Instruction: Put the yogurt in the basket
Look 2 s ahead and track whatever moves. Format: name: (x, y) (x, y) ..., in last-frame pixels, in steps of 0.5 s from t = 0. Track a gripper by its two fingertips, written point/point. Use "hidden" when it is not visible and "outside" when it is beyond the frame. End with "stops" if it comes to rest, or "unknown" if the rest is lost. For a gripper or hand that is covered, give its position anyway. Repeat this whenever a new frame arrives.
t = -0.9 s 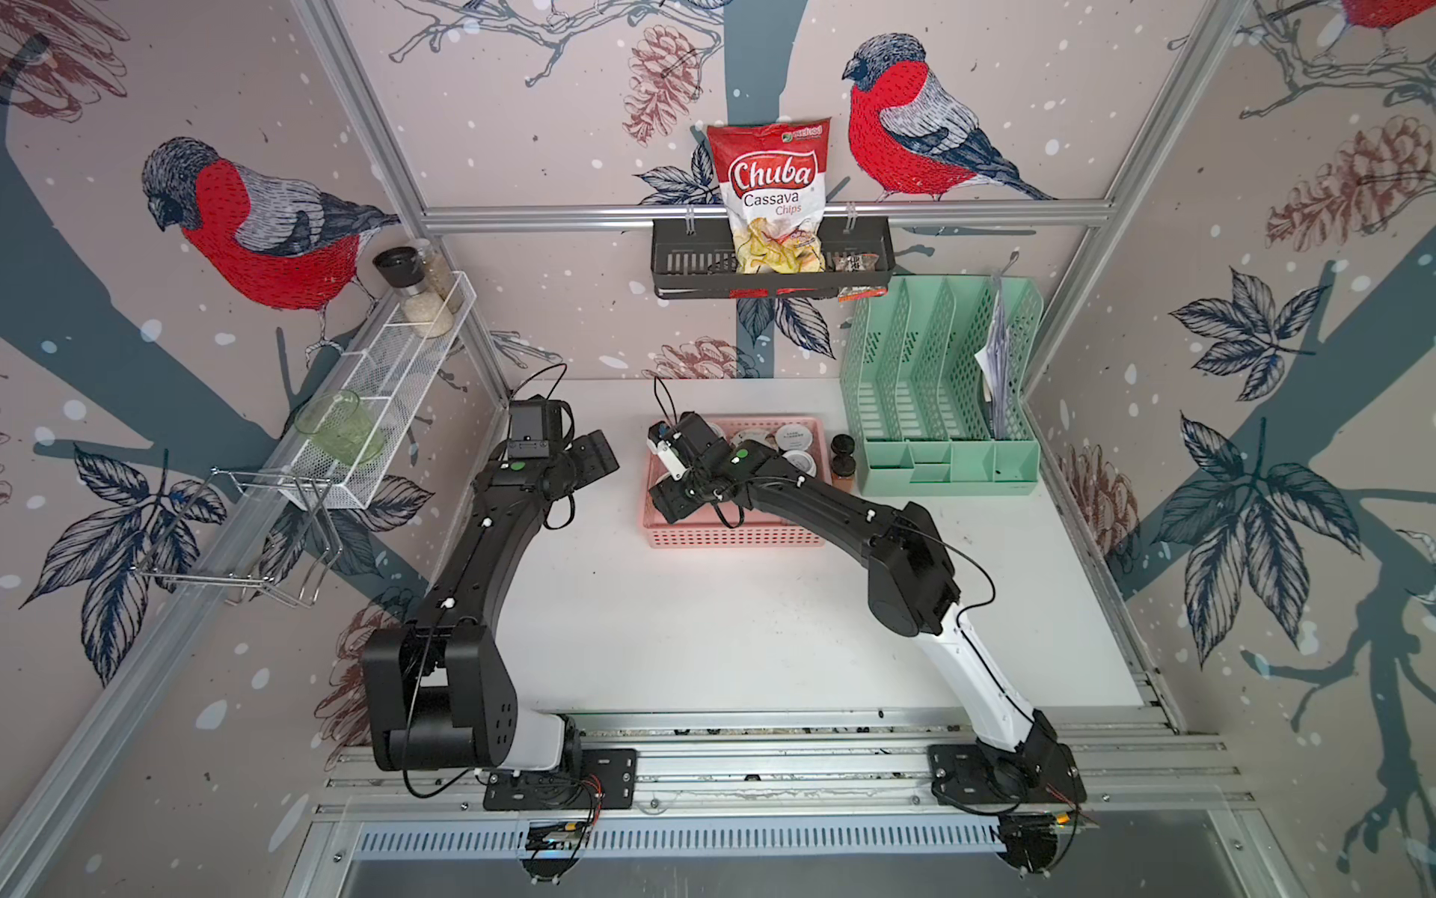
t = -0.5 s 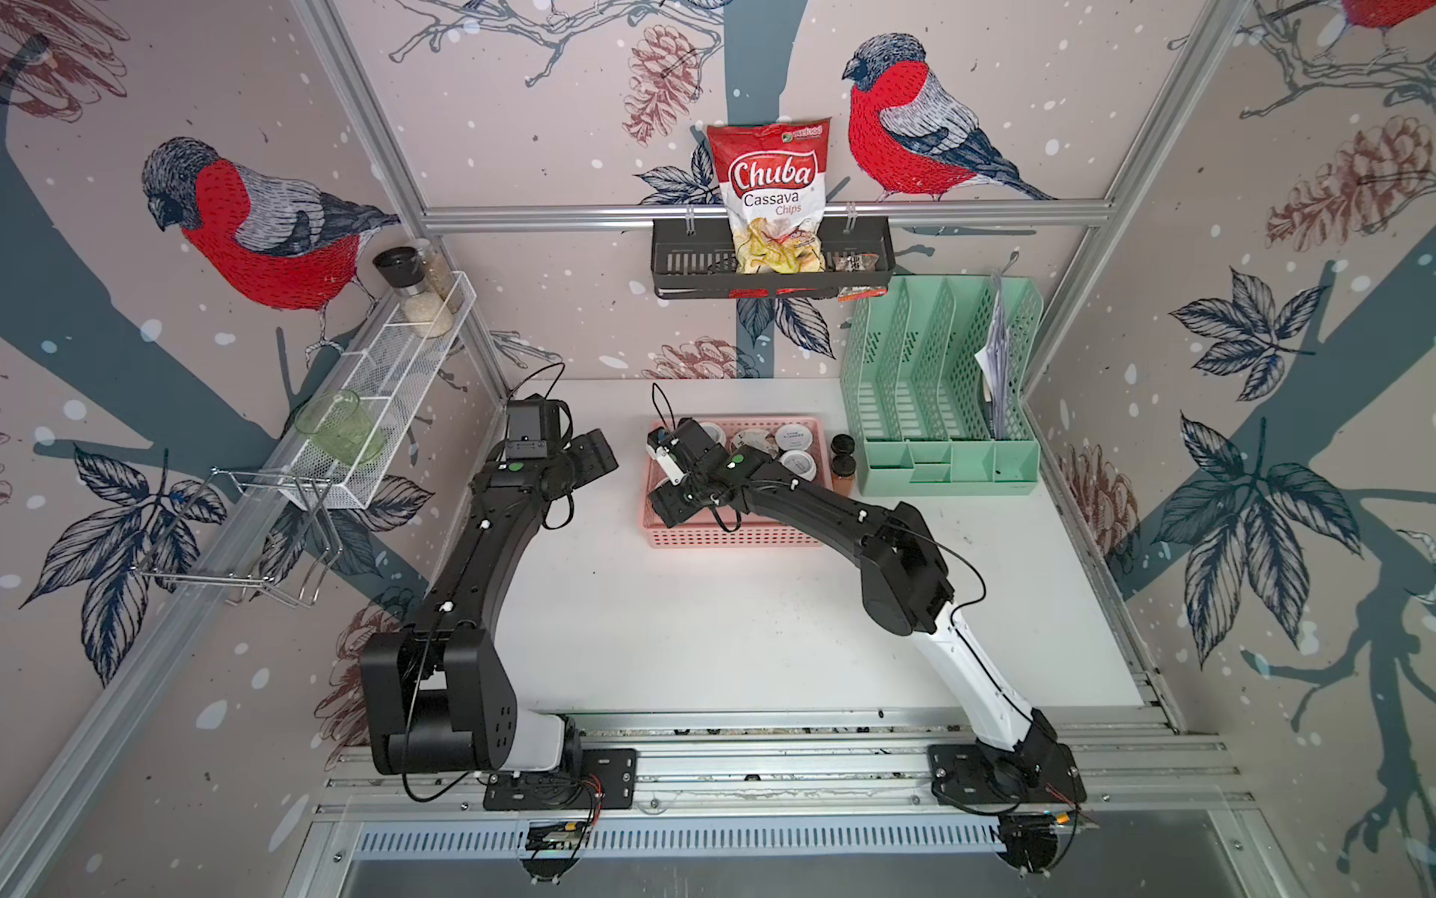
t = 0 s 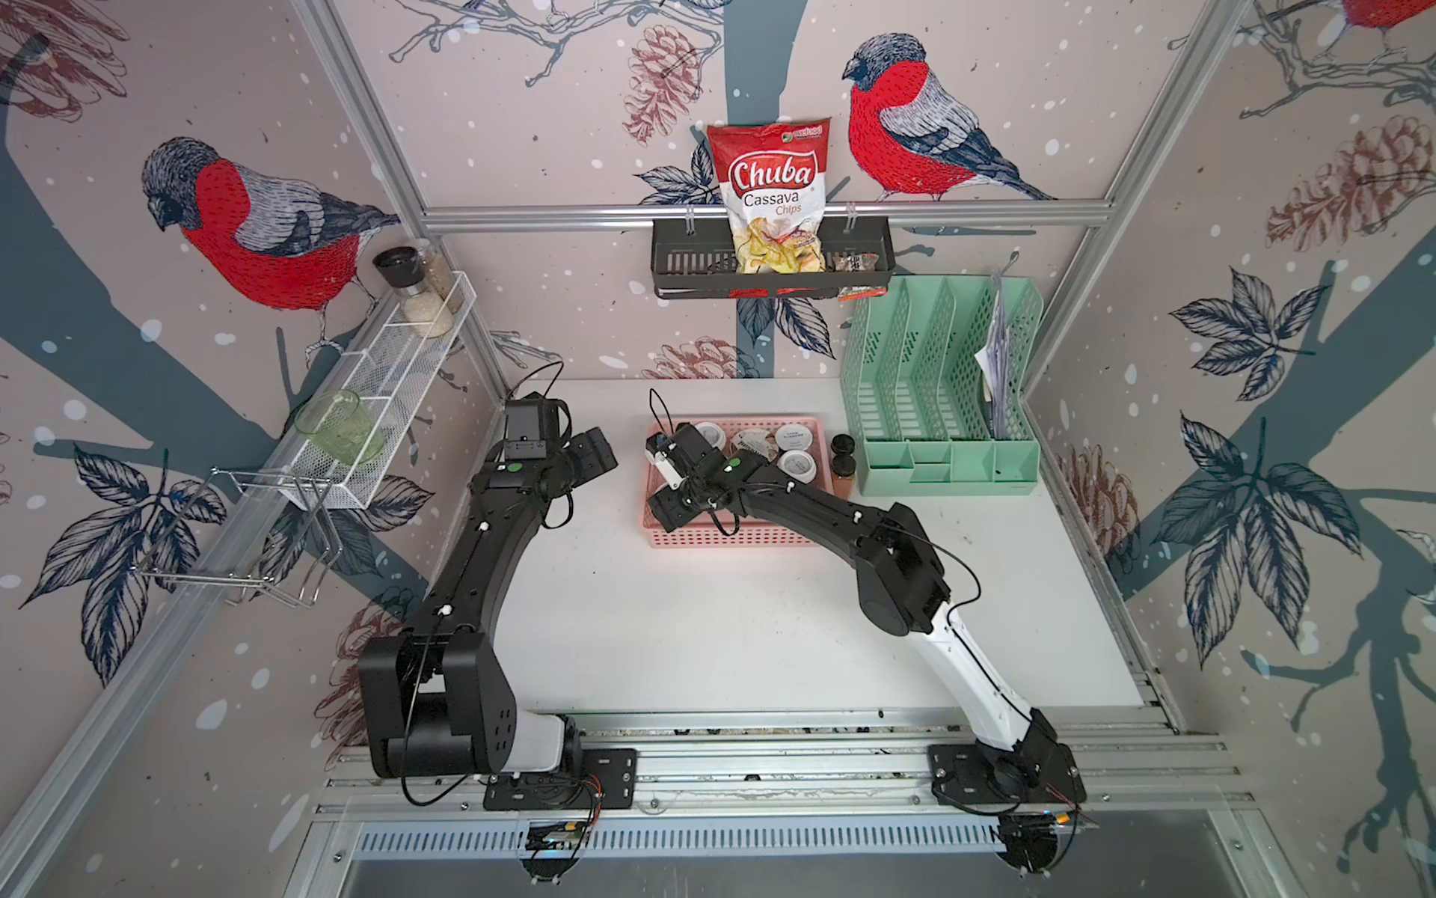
robot's left gripper: (565, 470)/(609, 448) (565, 470)/(609, 448) (567, 467)/(615, 446) (533, 531)/(588, 513) (558, 519)/(611, 514)
robot's right gripper: (652, 514)/(685, 492) (652, 515)/(686, 492) (644, 478)/(686, 449) (862, 513)/(921, 500) (962, 510)/(1021, 525)

